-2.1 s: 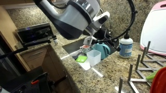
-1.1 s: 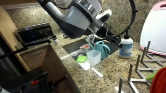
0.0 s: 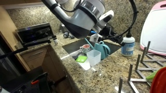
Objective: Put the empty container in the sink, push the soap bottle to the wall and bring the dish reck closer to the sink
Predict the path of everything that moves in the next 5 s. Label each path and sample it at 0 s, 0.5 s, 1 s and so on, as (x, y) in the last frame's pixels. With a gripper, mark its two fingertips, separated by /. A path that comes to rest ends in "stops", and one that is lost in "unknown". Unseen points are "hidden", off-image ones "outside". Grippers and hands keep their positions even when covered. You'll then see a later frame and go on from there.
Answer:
soap bottle with blue label: (128, 45) (129, 44) (129, 44) (129, 44) (129, 44) (129, 44) (129, 44) (129, 44) (130, 43) (130, 42) (130, 41)
gripper: (123, 45)/(123, 45) (123, 44)/(123, 44) (123, 44)/(123, 44) (122, 47)/(121, 47) (122, 47)/(122, 47) (128, 47)/(128, 47) (128, 47)/(128, 47) (130, 45)/(130, 45) (130, 49)/(130, 49) (129, 48)/(129, 48) (130, 47)/(130, 47)

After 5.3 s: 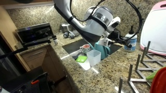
soap bottle with blue label: (131, 41) (131, 39) (131, 38) (131, 37) stops
gripper: (131, 47)/(130, 47) (131, 45)/(131, 45) (131, 43)/(131, 43) (129, 42)/(129, 42) (130, 41)/(130, 41) (129, 44)/(128, 44) (124, 44)/(124, 44) (119, 40)/(119, 40) (115, 39)/(115, 39) (114, 40)/(114, 40) (114, 43)/(114, 43)

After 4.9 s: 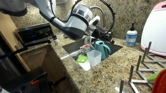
gripper: (113, 43)/(113, 43) (117, 45)/(117, 45) (118, 41)/(117, 41) (116, 40)/(116, 40) (122, 36)/(121, 36) (123, 37)/(123, 37) (125, 34)/(125, 34) (132, 33)/(131, 33) (143, 39)/(142, 39) (137, 38)/(129, 37) (132, 36)/(120, 36)

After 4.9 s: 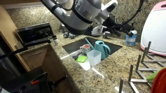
gripper: (132, 35)/(120, 36) (132, 36)/(120, 37) (132, 37)/(120, 38) (136, 37)/(122, 39) (138, 40)/(124, 42) (143, 42)/(127, 44) (146, 40)/(128, 42) (147, 42)/(127, 45) (146, 47)/(126, 48) (147, 50)/(126, 51) (145, 52)/(125, 53)

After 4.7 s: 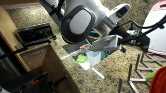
metal dish rack: (146, 73) (146, 73) (146, 73) (146, 73) (146, 73) (146, 73) (146, 73) (144, 72) (142, 72) (138, 71) (133, 70)
red plastic lid: (160, 82) (160, 82) (160, 82) (160, 82) (160, 82) (160, 82) (159, 81) (157, 78) (154, 77) (151, 76) (147, 74)
light green plastic dish: (154, 75) (154, 75) (154, 75) (154, 75) (154, 75) (154, 75) (154, 75) (155, 71) (159, 64) (157, 60) (153, 56)
gripper: (146, 50)/(126, 52) (140, 56)/(122, 56) (139, 60)/(121, 59) (148, 59)/(128, 58) (149, 57)/(129, 56) (149, 61)/(129, 59) (143, 65)/(134, 64) (140, 64)/(136, 64) (137, 63)/(134, 63) (135, 62)/(131, 61) (130, 59)/(127, 59)

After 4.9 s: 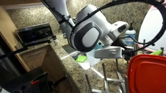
metal dish rack: (134, 70) (129, 70) (127, 69) stops
red plastic lid: (147, 74) (145, 74) (143, 74) stops
light green plastic dish: (154, 56) (149, 55) (148, 56) stops
gripper: (131, 59)/(128, 59) (128, 58)/(125, 58) (129, 57)/(121, 57) (130, 53)/(116, 55) (130, 40)/(116, 44) (131, 27)/(116, 35) (128, 19)/(114, 31) (123, 10)/(111, 25) (125, 8)/(114, 25) (125, 10)/(113, 27) (123, 19)/(112, 34)

